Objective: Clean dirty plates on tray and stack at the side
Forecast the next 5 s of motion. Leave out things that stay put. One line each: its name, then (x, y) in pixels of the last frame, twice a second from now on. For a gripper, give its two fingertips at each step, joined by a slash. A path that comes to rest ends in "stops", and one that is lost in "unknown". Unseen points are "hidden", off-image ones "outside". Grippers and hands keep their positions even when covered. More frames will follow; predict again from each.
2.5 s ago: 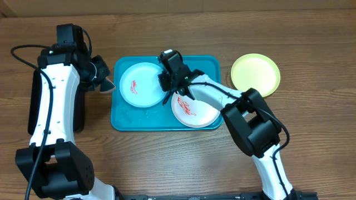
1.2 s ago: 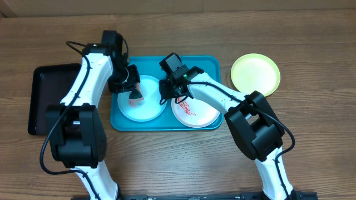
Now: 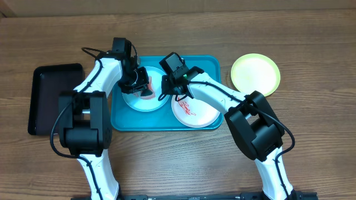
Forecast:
light blue plate: (146, 89) (145, 89) (145, 89) (144, 90) (144, 90) (144, 90) (144, 91) (143, 92) (143, 75) (149, 64) (156, 70)
green and pink sponge: (147, 89) (133, 92) (139, 88) (133, 90) (140, 90) (142, 92) (127, 92) (105, 81) (86, 82) (75, 82) (76, 83)
robot's left gripper: (145, 87)/(145, 87) (123, 90)/(123, 90) (145, 82)/(145, 82) (133, 91)/(133, 91) (136, 84)/(136, 84) (151, 89)/(152, 89) (122, 95)/(122, 95) (100, 74)/(100, 74) (70, 76)/(71, 76) (72, 79)/(72, 79) (72, 79)/(72, 79)
robot's right gripper: (171, 87)/(171, 87) (169, 87)/(169, 87) (169, 87)/(170, 87) (170, 87)/(170, 87) (169, 87)/(169, 87) (169, 87)/(170, 87) (168, 88)/(168, 88) (168, 87)/(168, 87) (165, 65)/(165, 65) (165, 54)/(165, 53) (167, 55)/(167, 54)

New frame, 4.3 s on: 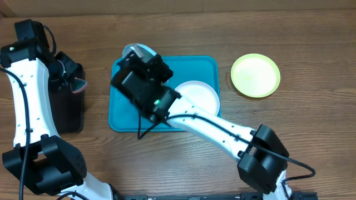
light blue plate: (143, 64) (159, 63) (169, 72) (237, 58) (259, 66) (258, 70) (256, 74) stops
white plate: (195, 104) (195, 104) (195, 104) (195, 104) (195, 104) (195, 104) (195, 104) (193, 104) (187, 105) (180, 102) (174, 98)
green and pink sponge: (75, 82) (76, 83) (76, 83) (75, 82) (75, 82) (75, 81) (75, 81) (75, 81) (80, 79) (97, 76) (116, 77)
robot's left gripper: (72, 79)/(72, 79) (72, 79)/(72, 79) (72, 79)/(72, 79) (72, 79)/(72, 78) (72, 78)/(72, 78) (72, 78)/(72, 78) (72, 77)/(72, 77) (72, 77)/(72, 77) (76, 76)/(76, 76) (94, 70)/(94, 70) (123, 75)/(123, 75)
robot's right gripper: (161, 57)/(161, 57) (167, 53)/(167, 53) (180, 62)/(180, 62) (272, 67)/(272, 67) (274, 73)/(284, 82) (238, 67)/(253, 72) (199, 91)/(216, 83) (202, 94)/(214, 87) (193, 93)/(203, 91) (202, 97)/(207, 95) (194, 91)/(194, 91)

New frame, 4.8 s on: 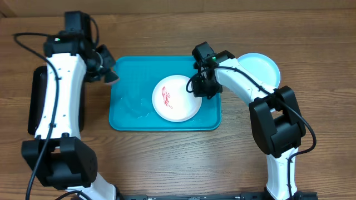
white plate: (177, 98) (171, 98) (165, 97) (160, 96) stops
green and pink sponge: (109, 74) (127, 81) (144, 87) (157, 93) (150, 97) (147, 99) (157, 92) (144, 91) (117, 74) (56, 93) (60, 104)
robot's left gripper: (107, 70)/(107, 70) (145, 80)/(145, 80) (158, 83)/(158, 83) (158, 89)/(158, 89) (150, 97)/(151, 97) (149, 91)/(149, 90) (162, 88)/(162, 88) (139, 87)/(139, 87) (110, 69)/(110, 69) (51, 90)/(51, 90) (57, 102)/(59, 98)
robot's right gripper: (200, 94)/(200, 94) (185, 94)/(193, 93) (187, 92)/(187, 92) (182, 92)/(182, 92) stops

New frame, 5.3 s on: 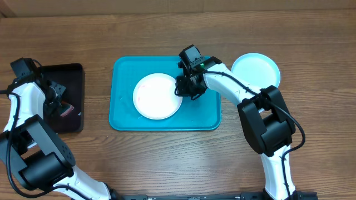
white plate: (157, 96) (164, 90) (168, 76) (169, 57) (171, 58) (184, 64) (220, 64) (252, 70) (256, 75) stops
robot's left gripper: (55, 105)/(62, 93) (52, 89)/(63, 69) (53, 86)/(65, 62) stops
robot's right gripper: (181, 93)/(181, 93) (184, 92)/(184, 92) (189, 68)/(189, 68) (182, 53)/(182, 53) (176, 66)/(176, 66) (194, 64)/(194, 64) (259, 64)/(259, 64) (273, 84)/(273, 84) (273, 87)/(279, 92) (276, 74)/(287, 81) (242, 110)/(273, 118)

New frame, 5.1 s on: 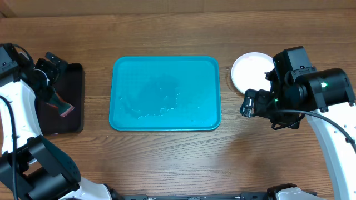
robot's left gripper: (54, 86)/(66, 62) (54, 86)/(66, 62) (54, 86)/(66, 62) (54, 86)/(66, 62) (54, 86)/(66, 62) (54, 86)/(66, 62) (54, 86)/(66, 62) (54, 86)/(66, 62) (54, 87)/(66, 63) (47, 95)/(61, 71) (59, 96)/(80, 74)
robot's right gripper: (241, 111)/(273, 118) (240, 105)/(271, 112) (238, 99)/(265, 102) (257, 115)/(283, 115) (260, 111)/(285, 110) (264, 108)/(290, 106) (259, 112)/(287, 111) stops

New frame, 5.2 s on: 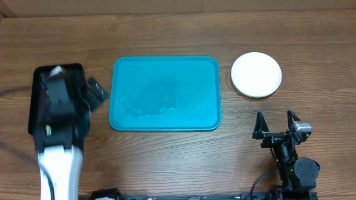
robot's left gripper: (69, 107)/(94, 87) (63, 146)/(90, 125) (75, 133)/(104, 121) (82, 119)/(110, 112) (86, 122)/(114, 115) (86, 121)/(116, 116) stops

